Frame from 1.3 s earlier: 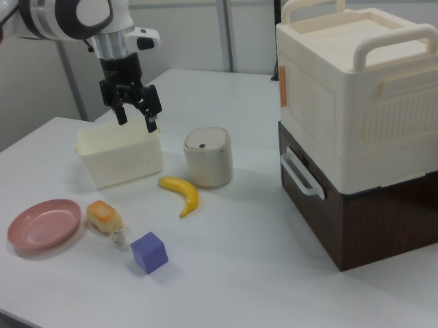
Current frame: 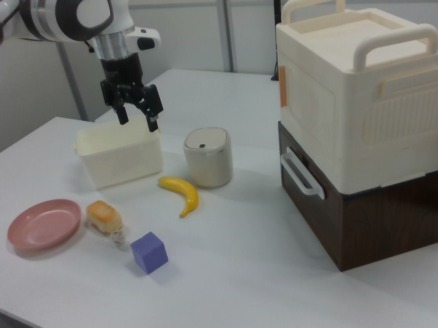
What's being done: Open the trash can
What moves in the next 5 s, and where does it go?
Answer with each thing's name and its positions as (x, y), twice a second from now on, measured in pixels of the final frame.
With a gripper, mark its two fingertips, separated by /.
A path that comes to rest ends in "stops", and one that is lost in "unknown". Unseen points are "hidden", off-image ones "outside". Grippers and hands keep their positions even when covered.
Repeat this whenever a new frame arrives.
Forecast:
small beige trash can: (209, 157) (209, 157) (209, 157) (209, 157) (209, 157) (209, 157) (209, 157) (209, 157) (209, 150) (209, 146) (209, 146)
gripper: (154, 129)/(127, 123) (154, 131)/(127, 125) (154, 134)/(127, 128) (153, 135)/(143, 134) (177, 129)/(177, 129) (191, 127)/(191, 127) (200, 134)/(199, 134) (204, 145)/(204, 144) (208, 141)/(207, 141) (198, 107)/(198, 107) (180, 129)/(179, 129)

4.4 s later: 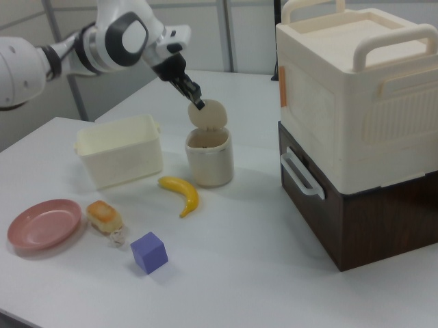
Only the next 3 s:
gripper: (202, 107)/(201, 106) (188, 126)/(187, 126) (156, 131)/(154, 130) (156, 134)/(140, 129) (154, 127)/(127, 120) (149, 128)/(122, 122) (148, 126)/(121, 119)

